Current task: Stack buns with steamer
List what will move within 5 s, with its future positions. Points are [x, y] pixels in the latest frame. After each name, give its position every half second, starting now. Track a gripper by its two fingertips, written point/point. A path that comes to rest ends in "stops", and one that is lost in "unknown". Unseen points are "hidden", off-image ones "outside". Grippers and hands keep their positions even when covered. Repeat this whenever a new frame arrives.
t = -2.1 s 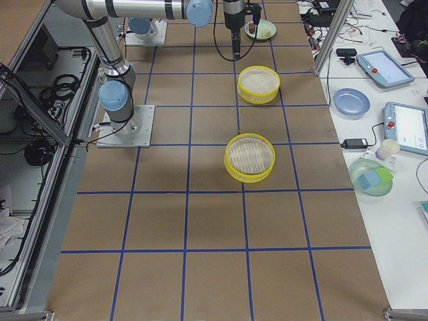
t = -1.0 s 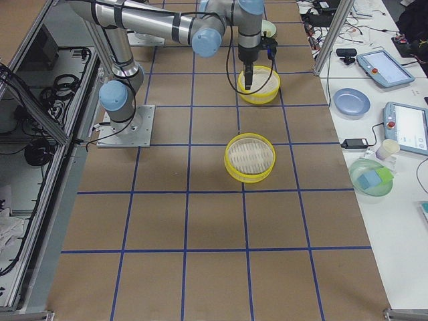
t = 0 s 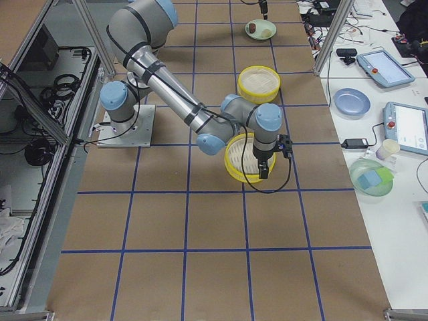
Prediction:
yellow steamer tray: [249, 158] [249, 158] [249, 158] [249, 158] [249, 158] [249, 158] [249, 157] [250, 156] [252, 153] [256, 138] [259, 119]
white bun: [266, 32] [266, 32] [267, 31] [269, 29] [270, 27] [268, 39] [265, 57] [262, 71] [262, 75] hidden hidden
robot's left gripper: [262, 14]/[265, 19] [263, 25]/[267, 30] [264, 31]/[267, 34] [265, 30]/[266, 31] [269, 24]/[270, 25] [273, 36]/[274, 36] [265, 61]/[265, 61] [259, 68]/[263, 69] [261, 61]/[267, 62] [261, 58]/[267, 61] [263, 29]/[268, 33]
robot's right gripper: [259, 158]/[261, 177] [258, 163]/[262, 182] [255, 168]/[258, 185] [254, 174]/[255, 182] [254, 176]/[254, 180] [255, 176]/[255, 179] [255, 177]/[256, 179] [257, 176]/[257, 178] [259, 172]/[259, 174] [258, 166]/[258, 168] [261, 136]/[261, 138]

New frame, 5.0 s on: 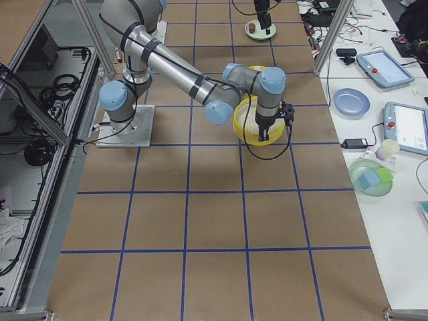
yellow steamer tray: [259, 121] [260, 97] [261, 73] stops
brown bun: [252, 28] hidden hidden hidden hidden hidden hidden [256, 5] [255, 4] [254, 2] [253, 1]
robot's left gripper: [263, 31]/[268, 36] [258, 12]/[261, 19] [254, 15]/[254, 23] [255, 23]/[255, 30] [253, 27]/[253, 33] [254, 29]/[253, 31] [258, 18]/[258, 20] [258, 10]/[258, 11] [257, 5]/[257, 6] [255, 2]/[255, 3] [255, 2]/[255, 3]
robot's right gripper: [261, 139]/[261, 141] [260, 106]/[260, 107] [258, 85]/[258, 86] [258, 84]/[257, 86] [259, 87]/[259, 88] [258, 85]/[258, 86] [258, 86]/[258, 87] [256, 88]/[255, 89] [256, 89]/[255, 90] [256, 88]/[256, 89] [258, 84]/[256, 90]

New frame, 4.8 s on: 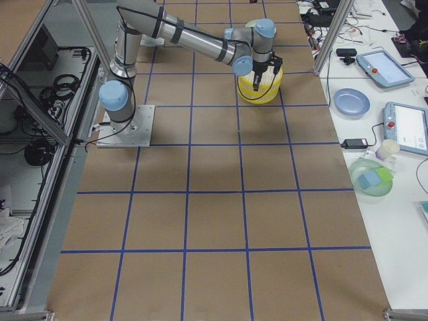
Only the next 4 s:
brown bun: [253, 1] hidden hidden hidden [261, 39] [259, 57] [259, 65] [262, 64] [264, 63]
robot's left gripper: [255, 2]/[255, 4] [255, 0]/[256, 2] [258, 6]/[259, 7] [258, 20]/[259, 21] [265, 36]/[266, 36] [263, 57]/[264, 57] [260, 59]/[265, 60] [260, 39]/[265, 41] [249, 4]/[252, 11]
robot's right gripper: [256, 88]/[256, 90] [258, 70]/[255, 82] [245, 48]/[241, 61] [235, 39]/[235, 53] [233, 38]/[233, 52] [234, 39]/[235, 52] stops

